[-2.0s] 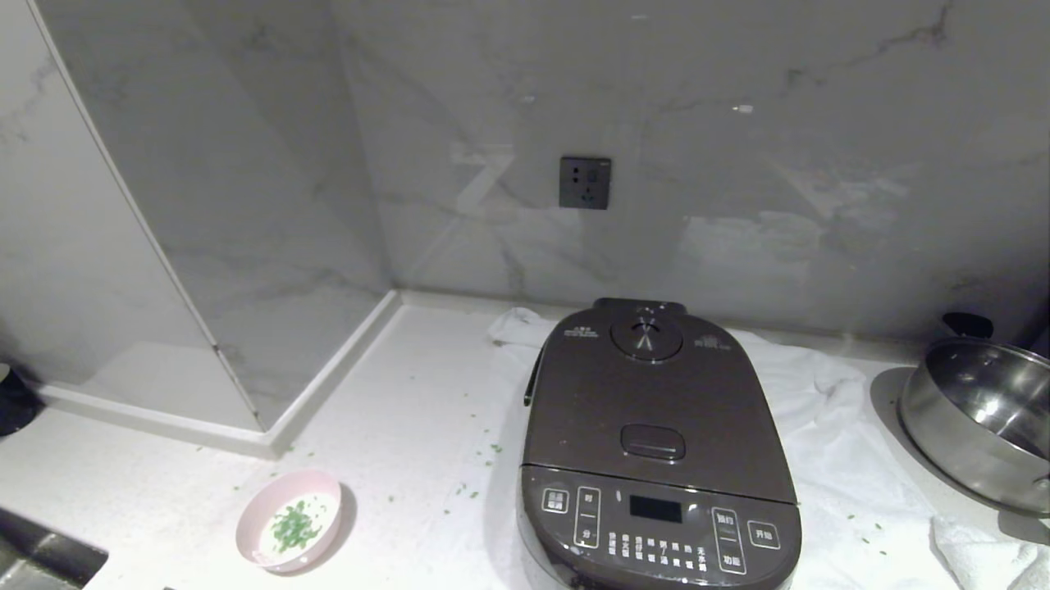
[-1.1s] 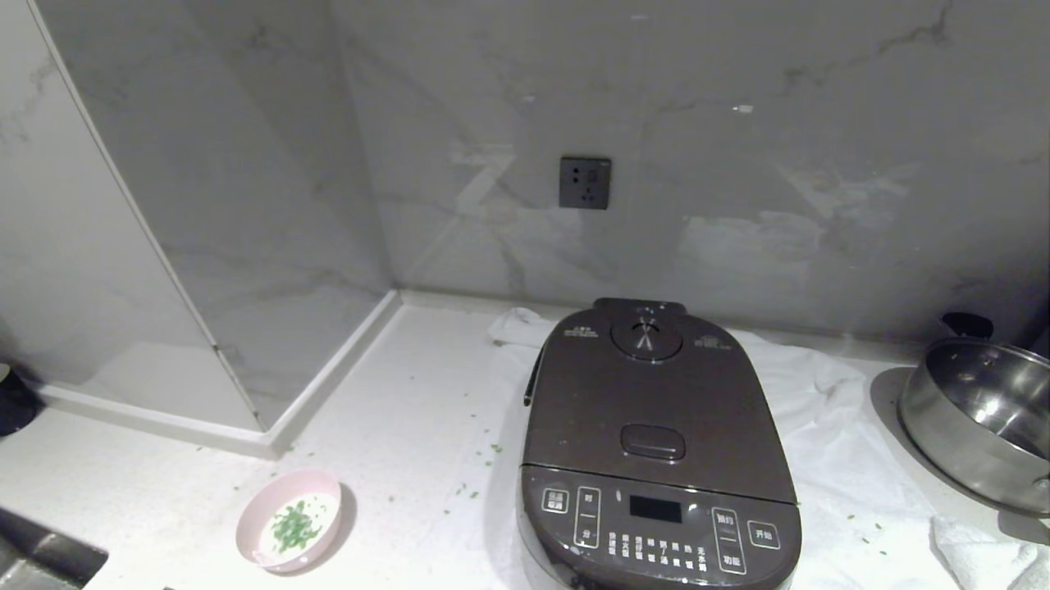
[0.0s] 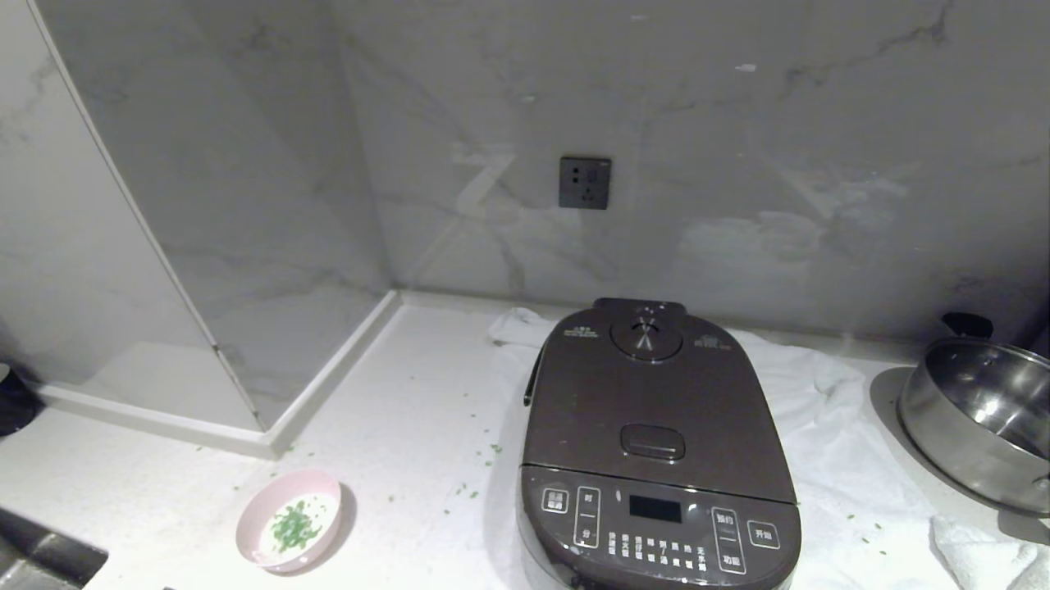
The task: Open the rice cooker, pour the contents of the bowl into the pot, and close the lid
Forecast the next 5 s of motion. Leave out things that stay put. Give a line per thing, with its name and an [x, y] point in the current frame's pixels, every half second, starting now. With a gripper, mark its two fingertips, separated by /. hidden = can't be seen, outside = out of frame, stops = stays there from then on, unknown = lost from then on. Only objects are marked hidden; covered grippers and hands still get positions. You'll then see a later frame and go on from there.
robot's right gripper: outside [1001, 395]/[1002, 395] [809, 403]/[810, 402] [708, 425]/[709, 425] [654, 430]/[656, 430] [647, 412]/[649, 412] [653, 437]/[655, 436] [655, 448]/[657, 448] [655, 445]/[657, 445] [658, 464]/[659, 464] [661, 444]/[662, 443]

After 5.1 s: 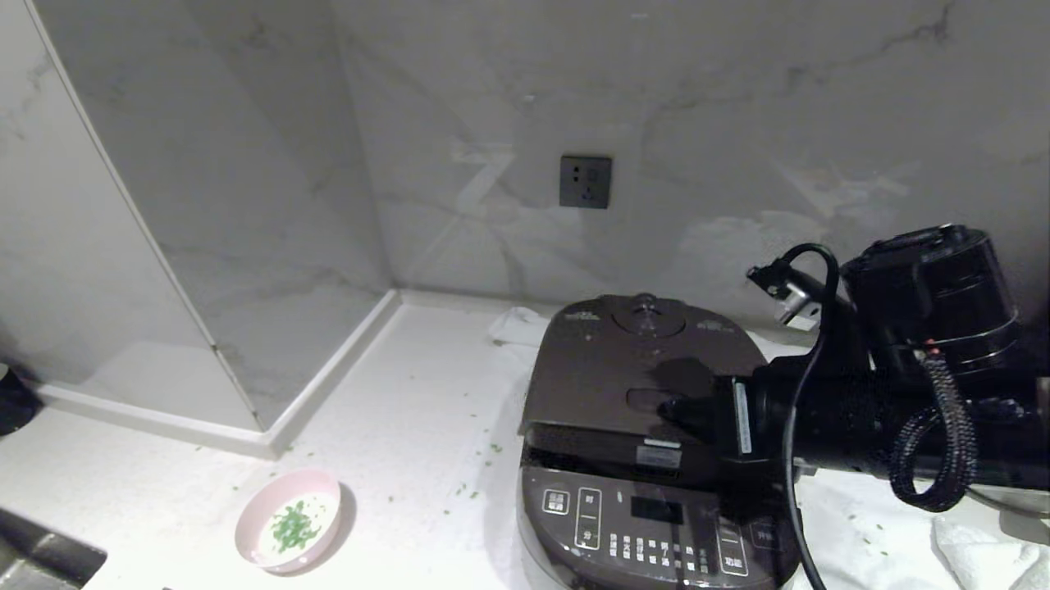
dark brown rice cooker lid: [656, 377] [681, 283] [674, 246] stops
robot's right gripper: [668, 416]/[669, 416] [745, 291]/[746, 291] [958, 245]/[959, 244] outside outside outside outside outside outside stops

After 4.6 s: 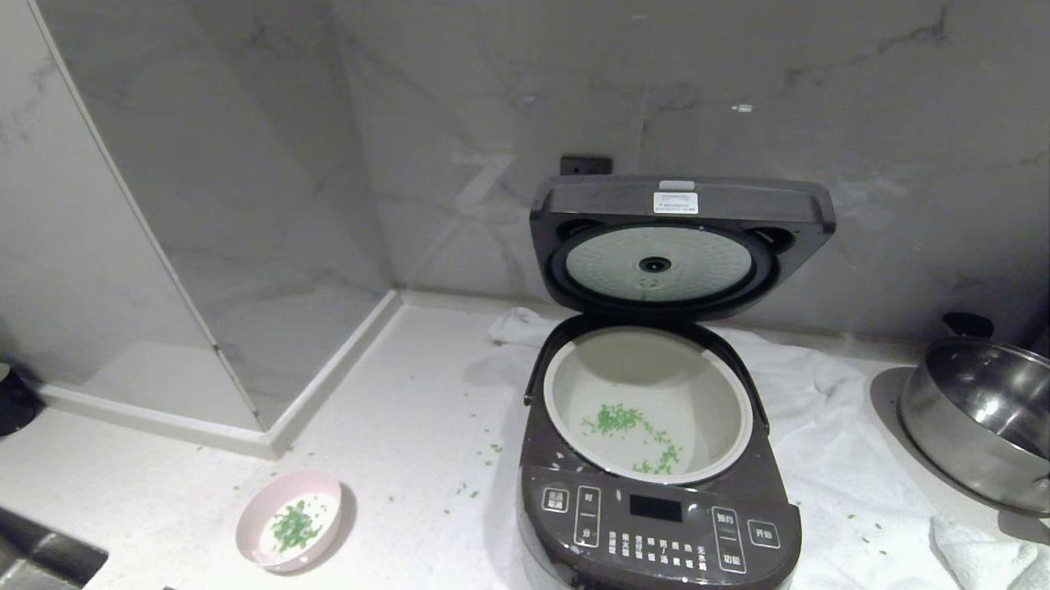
dark brown rice cooker lid: [674, 246] [674, 243] [660, 230] [653, 218] [773, 226] [978, 278] [1037, 315] [1041, 344] [1045, 369] stops
chrome faucet handle: hidden hidden hidden hidden hidden [155, 370] [254, 334] [261, 339] [251, 351] stops

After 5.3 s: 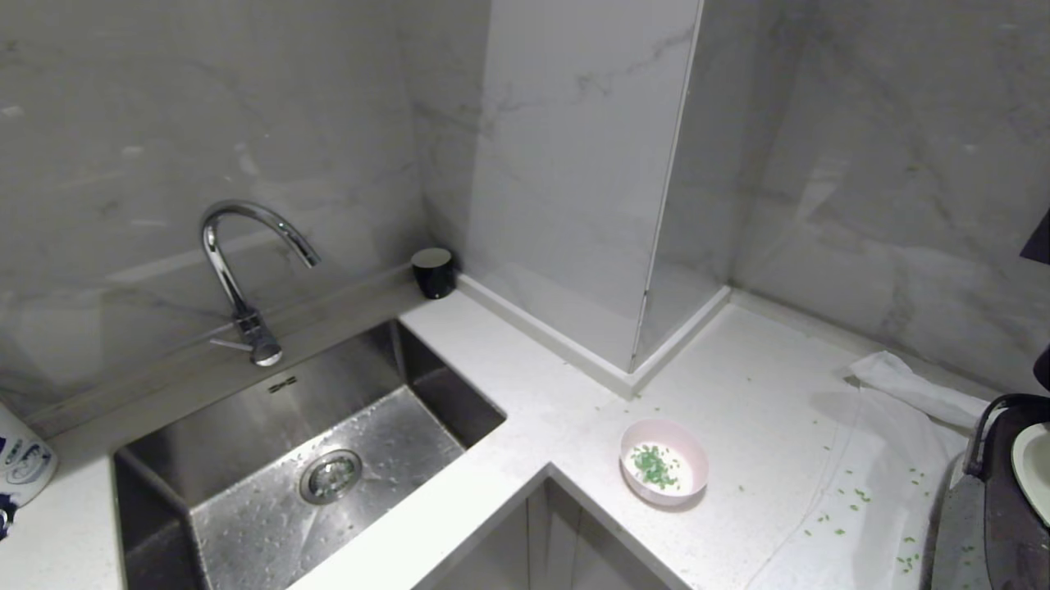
robot's left gripper: outside/[2, 508] [183, 381]/[186, 380] [233, 380]/[235, 378] [196, 374]/[233, 353] [195, 359]/[249, 327] [198, 355]/[255, 320] [195, 351]/[252, 315] [207, 343]/[229, 330] [210, 336]/[218, 331] stops

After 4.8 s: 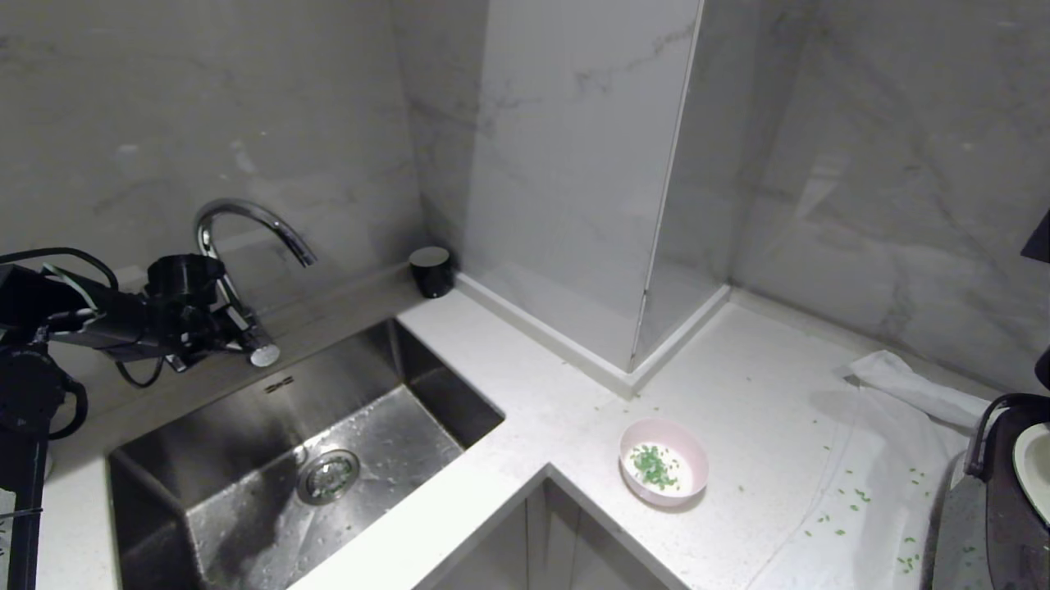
robot's left gripper: [206, 343]/[214, 338] [206, 344]/[215, 339] [207, 343]/[215, 338] [208, 341]/[216, 337] [208, 340]/[215, 336] [211, 340]/[219, 335] [212, 337]/[219, 333] [193, 349]/[232, 326] [191, 360]/[247, 328] [218, 393]/[285, 357] [221, 418]/[296, 394]

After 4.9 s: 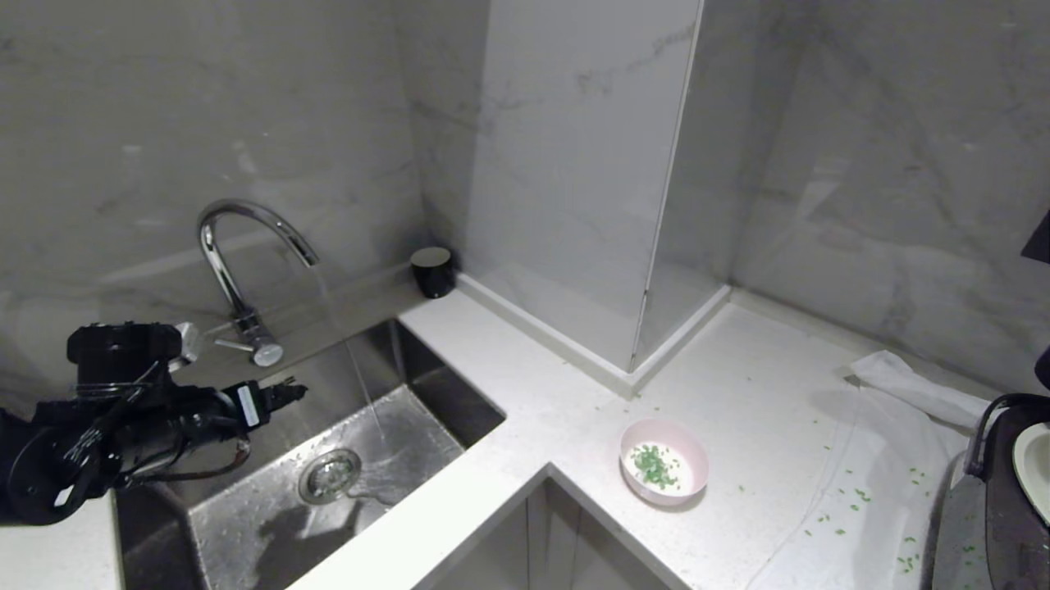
robot's left gripper: [225, 418]/[298, 389] [199, 403]/[250, 397] [175, 411]/[178, 411] [73, 451]/[76, 452] outside outside outside stops
robot's right gripper: outside outside outside outside outside outside outside outside outside [824, 387]/[825, 387] [741, 465]/[746, 465]

